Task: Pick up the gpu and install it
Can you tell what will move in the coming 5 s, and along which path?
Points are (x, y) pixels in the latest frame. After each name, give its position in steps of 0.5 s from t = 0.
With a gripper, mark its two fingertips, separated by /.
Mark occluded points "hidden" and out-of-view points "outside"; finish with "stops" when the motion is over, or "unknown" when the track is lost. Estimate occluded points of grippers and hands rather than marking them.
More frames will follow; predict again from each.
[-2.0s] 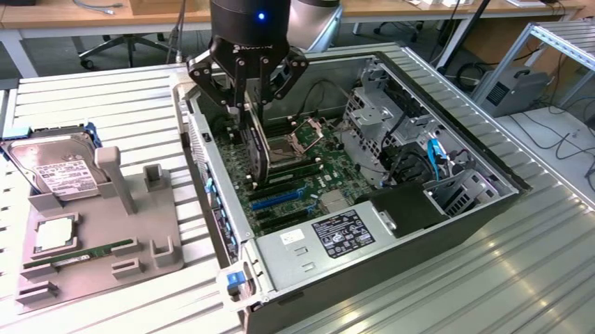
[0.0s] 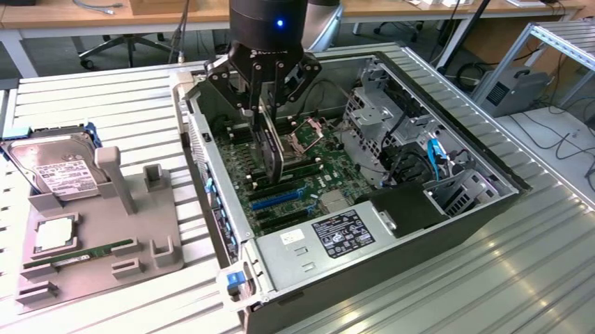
graphics card: (267, 137) (271, 137) (274, 137) (278, 138) (282, 138) (287, 138) (293, 138) (298, 138) (303, 138) (307, 138) (312, 138)
gripper: (270, 125)/(258, 127) (273, 126)/(261, 128) (276, 127)/(264, 129) (280, 128)/(268, 130) (283, 129)/(272, 130) (288, 129)/(277, 131) (293, 129)/(282, 131) (298, 129)/(287, 131) (303, 130)/(292, 131) (308, 130)/(297, 131) (312, 130)/(301, 132)

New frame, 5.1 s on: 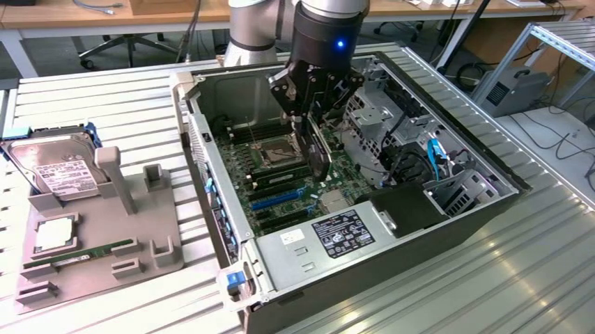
graphics card: (312, 138) (317, 138) (321, 138) (323, 138) (325, 138) stops
gripper: (313, 130)/(302, 132) (317, 130)/(307, 132) (323, 130)/(313, 132) (328, 130)/(318, 132) stops

